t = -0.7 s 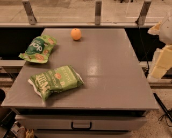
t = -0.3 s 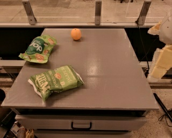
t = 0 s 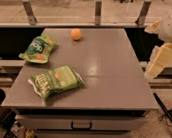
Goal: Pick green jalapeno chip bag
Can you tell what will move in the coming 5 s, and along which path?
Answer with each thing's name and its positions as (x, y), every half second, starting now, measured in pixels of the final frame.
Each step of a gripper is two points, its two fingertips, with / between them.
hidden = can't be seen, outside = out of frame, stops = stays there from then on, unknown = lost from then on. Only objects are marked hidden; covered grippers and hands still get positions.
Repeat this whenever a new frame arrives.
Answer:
green jalapeno chip bag: (55, 82) (55, 82) (55, 82) (55, 82) (55, 82) (55, 82) (55, 82) (55, 82) (54, 81) (53, 80) (52, 80)
robot gripper: (145, 30)/(147, 77) (129, 27)/(129, 75) (109, 27)/(106, 78) (90, 30)/(85, 82) (78, 35)/(75, 86) (67, 47)/(65, 94) (63, 53)/(60, 97) (58, 58)/(56, 97) (53, 65)/(52, 94) (50, 70)/(49, 91) (49, 70)/(48, 89)

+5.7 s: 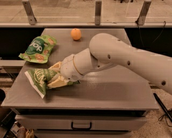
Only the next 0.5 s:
green jalapeno chip bag: (51, 79) (53, 71)
robot gripper: (49, 71)/(48, 86) (50, 62)/(49, 77)

